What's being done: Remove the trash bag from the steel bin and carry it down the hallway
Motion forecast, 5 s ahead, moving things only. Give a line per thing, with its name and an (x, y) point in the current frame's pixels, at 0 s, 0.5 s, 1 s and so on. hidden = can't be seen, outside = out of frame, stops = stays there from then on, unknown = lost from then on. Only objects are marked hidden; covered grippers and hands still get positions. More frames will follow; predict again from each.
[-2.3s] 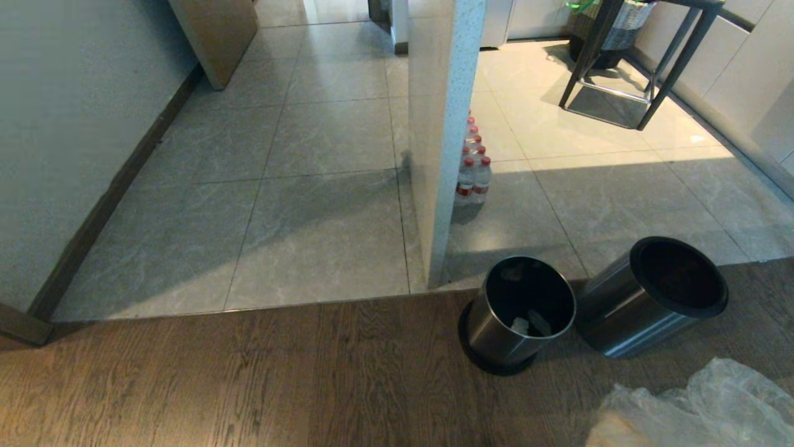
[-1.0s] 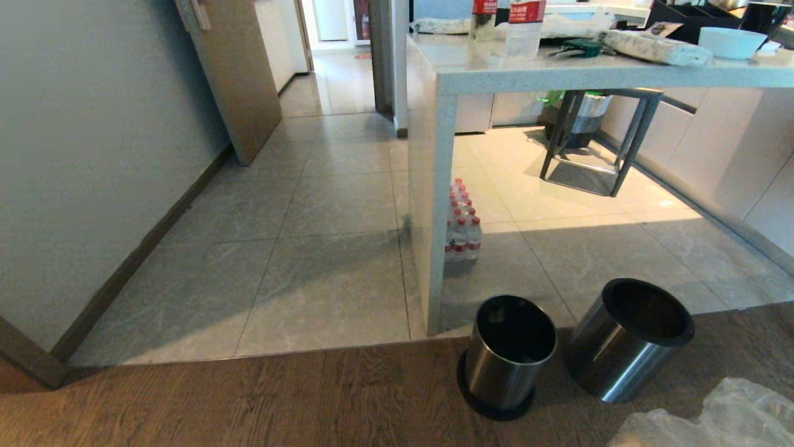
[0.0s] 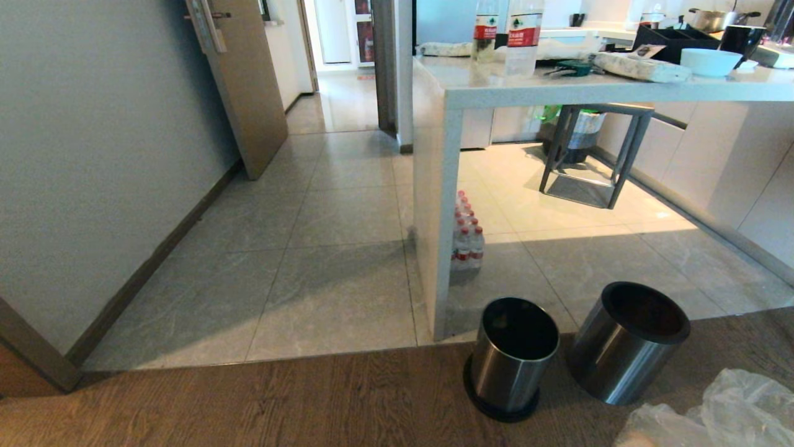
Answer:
translucent plastic trash bag: (717, 418) (728, 423) (717, 423) (729, 422) (725, 422) (726, 422) (727, 423) (733, 425) (727, 424) (726, 423) (736, 423)

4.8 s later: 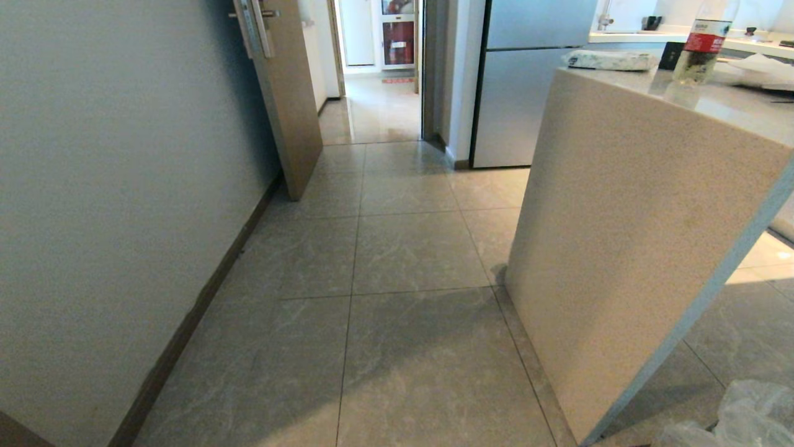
translucent plastic trash bag: (738, 422) (733, 423) (748, 429) (741, 434) (744, 435) (746, 434) (763, 436) (758, 434) (752, 432) (743, 430) (726, 423)

